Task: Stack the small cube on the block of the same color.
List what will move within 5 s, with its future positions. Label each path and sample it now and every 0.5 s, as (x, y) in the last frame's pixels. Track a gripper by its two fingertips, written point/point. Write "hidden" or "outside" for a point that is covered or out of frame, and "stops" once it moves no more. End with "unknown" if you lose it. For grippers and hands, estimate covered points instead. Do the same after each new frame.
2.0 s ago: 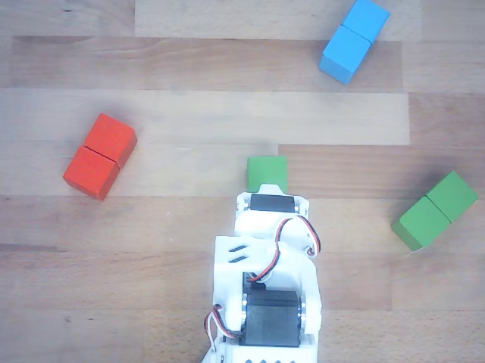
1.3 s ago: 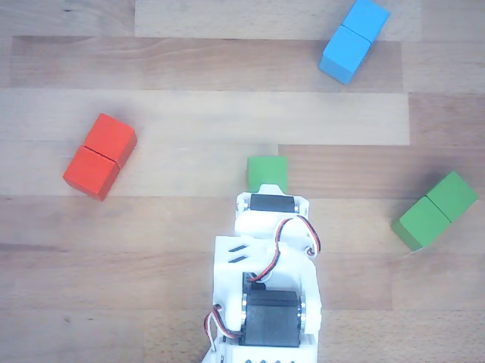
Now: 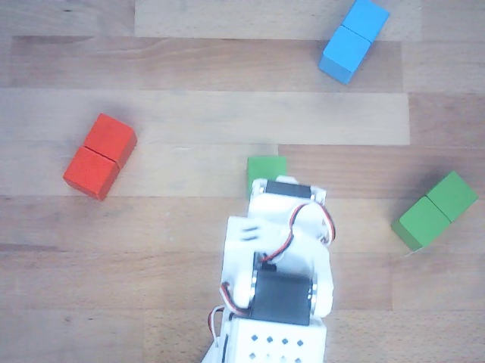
white robot gripper: (284, 197)/(283, 206) (299, 135)/(297, 146) (289, 140)/(288, 162) (280, 146)/(280, 179) (271, 151)/(271, 195) (270, 150)/(270, 195) (268, 148)/(269, 195) (268, 152)/(268, 194) (268, 158)/(268, 194) (268, 153)/(269, 190) (363, 146)/(349, 179)

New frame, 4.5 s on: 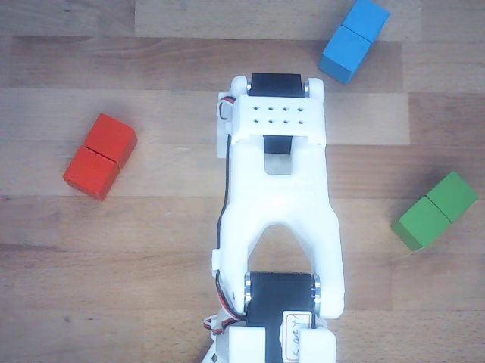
white robot gripper: (268, 153)/(269, 190) (363, 146)/(349, 179) (457, 138)/(430, 169) (475, 171)/(443, 198) (468, 175)/(436, 202) (466, 176)/(435, 203) (467, 175)/(435, 204) (469, 173)/(434, 205) (471, 172)/(433, 205) (441, 147)/(409, 185) (386, 115)/(368, 155)

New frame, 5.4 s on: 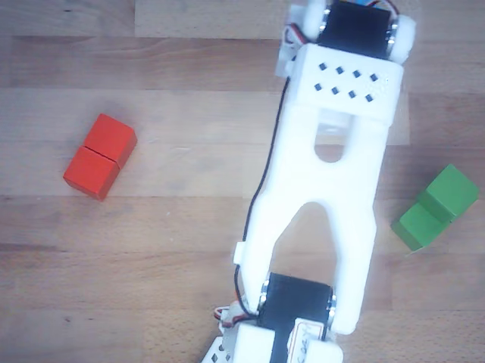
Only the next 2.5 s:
white robot gripper: (334, 117)/(330, 148) (307, 155)/(305, 174) (290, 176)/(289, 187) (286, 178)/(285, 188) (279, 190)/(278, 199) (275, 197)/(274, 206)

